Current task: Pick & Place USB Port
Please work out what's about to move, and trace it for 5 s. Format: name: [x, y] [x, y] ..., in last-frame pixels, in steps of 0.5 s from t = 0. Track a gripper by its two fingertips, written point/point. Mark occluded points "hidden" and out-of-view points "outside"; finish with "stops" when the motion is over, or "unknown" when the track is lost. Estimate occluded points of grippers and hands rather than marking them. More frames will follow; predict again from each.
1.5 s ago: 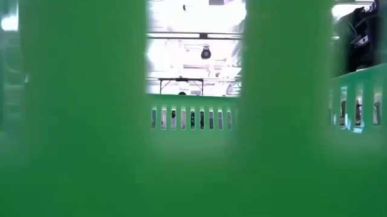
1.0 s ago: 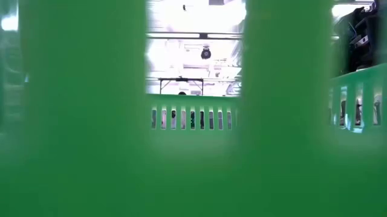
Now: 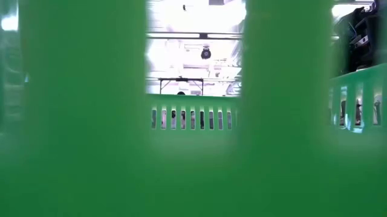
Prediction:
black USB cable: hidden hidden hidden hidden hidden hidden [257, 87] [242, 65] [219, 28] [206, 22] [203, 20]
right gripper: [336, 51]/[354, 48] [330, 53]/[346, 51] [325, 54]/[337, 54] [311, 60]/[330, 60] [296, 99]/[314, 99] [290, 115]/[302, 115] [281, 108]/[289, 108] [264, 76]/[270, 76] [226, 28]/[232, 26] [196, 7]/[202, 4] [195, 2]/[201, 0]

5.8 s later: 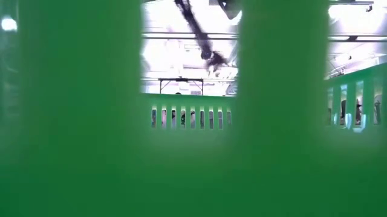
black USB cable: [195, 25] [138, 27] hidden hidden hidden hidden hidden hidden hidden hidden hidden
green plastic basket: [181, 124] [181, 124] [181, 124] [181, 124] [181, 124] [181, 124] [181, 124] [181, 124] [192, 124] [209, 124] [209, 124]
right gripper: outside outside outside outside outside [191, 3]/[195, 5] [193, 5]/[196, 10] [193, 7]/[196, 14] [192, 7]/[195, 17] outside outside

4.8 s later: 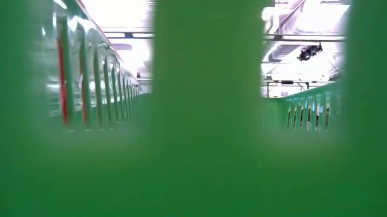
left gripper: outside outside outside outside [85, 81]/[97, 81] [102, 104]/[114, 104] [110, 111]/[120, 111] [99, 93]/[108, 93] outside outside outside

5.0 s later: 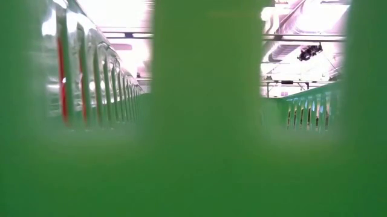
left gripper: outside outside outside [164, 26]/[169, 24] [156, 34]/[160, 31] [151, 34]/[154, 32] [147, 36]/[150, 33] [139, 42]/[143, 39] [115, 60]/[120, 57] [94, 69]/[100, 68] [94, 69]/[100, 68]
right gripper: outside outside outside outside outside outside outside outside [289, 31]/[297, 34] [282, 76]/[290, 77] [297, 115]/[308, 116]

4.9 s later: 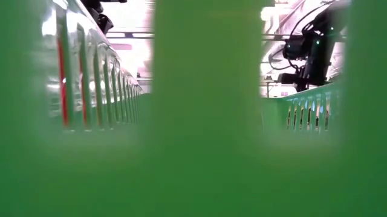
left gripper: [94, 69]/[100, 68] [94, 69]/[100, 68] [85, 73]/[91, 71] [73, 75]/[79, 74] [73, 75]/[79, 74] [73, 75]/[79, 74] [67, 72]/[73, 70] [64, 69]/[70, 68] [91, 58]/[96, 56] [136, 39]/[141, 36] outside
right gripper: [298, 113]/[308, 115] [293, 122]/[308, 123] [292, 124]/[308, 125] [291, 122]/[306, 123] [293, 125]/[307, 126] [294, 127]/[304, 128] [296, 128]/[303, 128] [299, 125]/[305, 126] [305, 100]/[311, 100] [313, 60]/[317, 61] outside

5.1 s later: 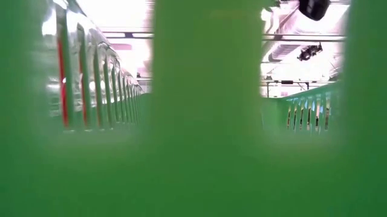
black USB cable: hidden hidden hidden hidden hidden hidden hidden hidden [317, 33] [305, 57] [299, 69]

